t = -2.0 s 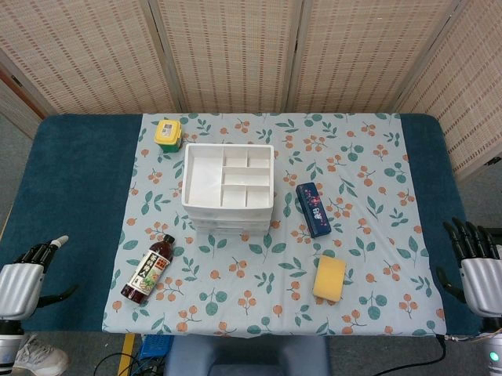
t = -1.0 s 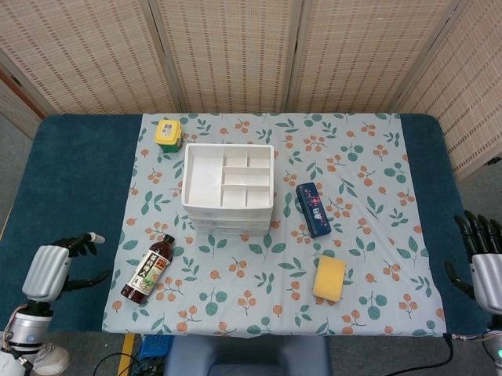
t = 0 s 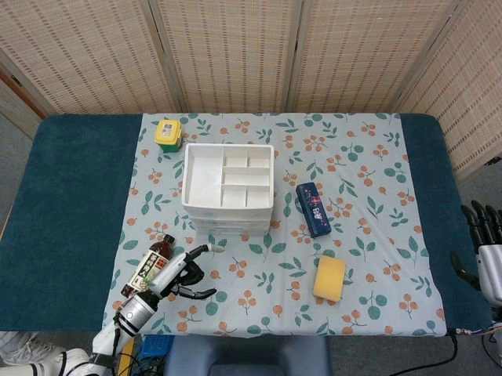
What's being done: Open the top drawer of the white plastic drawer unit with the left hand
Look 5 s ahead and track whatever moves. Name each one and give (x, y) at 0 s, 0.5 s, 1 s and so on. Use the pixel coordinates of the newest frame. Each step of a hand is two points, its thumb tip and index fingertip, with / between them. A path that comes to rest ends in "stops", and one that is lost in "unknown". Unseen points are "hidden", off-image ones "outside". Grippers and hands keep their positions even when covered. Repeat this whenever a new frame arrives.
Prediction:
left hand: (216, 291)/(224, 249) (239, 273)/(241, 237) (235, 253)/(234, 224) (234, 245)/(233, 219) (239, 242)/(238, 217) (242, 238)/(240, 215) (244, 232)/(245, 212) (243, 228)/(246, 211) (243, 232)/(247, 216) (242, 239)/(247, 225) (239, 248)/(244, 229)
right hand: (453, 252)/(463, 206) (455, 249)/(465, 202) (454, 251)/(464, 204) (455, 252)/(466, 204) (456, 252)/(467, 204) (458, 251)/(469, 204) (460, 253)/(472, 206) stops

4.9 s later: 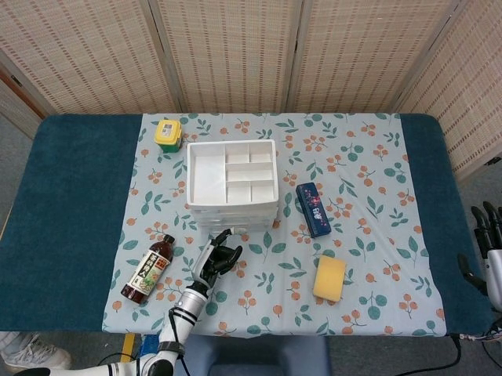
clear plastic top drawer: (233, 183) (233, 183) (233, 183) (233, 183) (233, 183) (234, 185) (234, 190) (234, 197) (235, 204) (233, 208) (233, 212)
white mahjong tile: hidden hidden hidden hidden hidden hidden (209, 217) (209, 220) (208, 225) (206, 229) (206, 232)
left hand: (240, 247)/(246, 230) (233, 251)/(238, 229) (218, 245)/(212, 216) (216, 238)/(218, 211) (217, 240)/(219, 212) (222, 240)/(221, 215) (224, 240)/(222, 218) (222, 244)/(223, 223) (221, 251)/(224, 231) (220, 254)/(222, 234) (219, 257)/(222, 237)
right hand: (460, 254)/(473, 207) (466, 251)/(480, 204) (466, 251)/(481, 203) (469, 251)/(485, 204) (471, 253)/(486, 206) (472, 254)/(487, 207) (472, 255)/(488, 207) (471, 255)/(487, 207) (471, 255)/(488, 208) stops

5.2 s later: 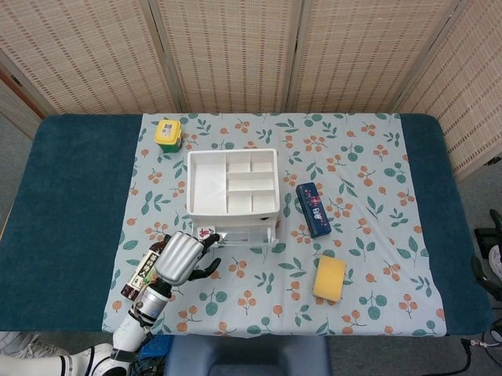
clear plastic top drawer: (233, 213) (233, 213) (233, 216) (233, 223) (233, 229) stops
white mahjong tile: (206, 233) (207, 233) (207, 236) (206, 243) (206, 248) (206, 251) hidden hidden hidden hidden hidden
left hand: (219, 258)/(222, 238) (222, 259)/(231, 235) (228, 262)/(236, 240) (229, 269)/(236, 250) (226, 272)/(234, 254) (220, 266)/(228, 247) (215, 256)/(228, 236) (217, 254)/(240, 236) (219, 253)/(243, 239) (217, 254)/(239, 241) (218, 256)/(238, 245)

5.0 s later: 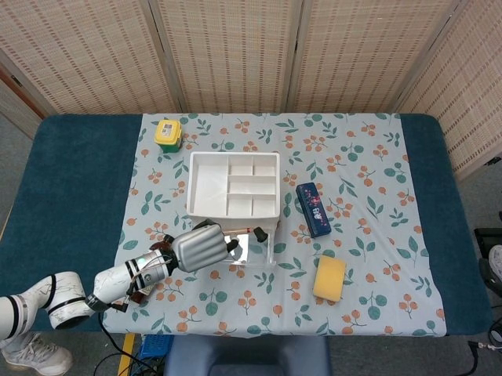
left hand: (218, 256)/(238, 245) (223, 256)/(244, 247) (232, 255)/(256, 244) (224, 255)/(245, 246) (231, 255)/(253, 245) (240, 251)/(266, 237) (225, 255)/(246, 244) (230, 257)/(249, 248) (238, 254)/(260, 244) (230, 258)/(250, 251) (231, 260)/(250, 255)

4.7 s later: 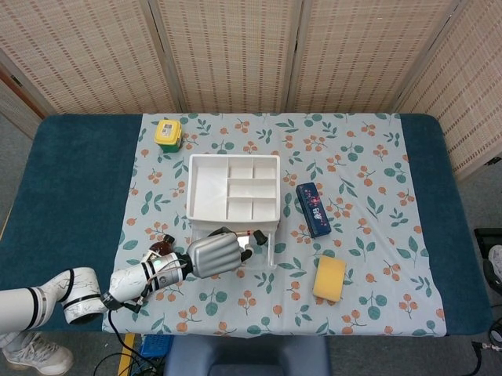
white mahjong tile: hidden hidden hidden hidden hidden hidden hidden hidden (156, 222) (140, 223) (136, 226)
left hand: (230, 260)/(249, 255) (232, 260)/(250, 255) (235, 259)/(250, 256) (236, 259)/(251, 256) (237, 258)/(251, 255) (239, 257)/(252, 254) (241, 256)/(254, 252) (221, 247)/(236, 238) (176, 237)/(189, 221) (136, 233)/(147, 213) (133, 235)/(144, 215)

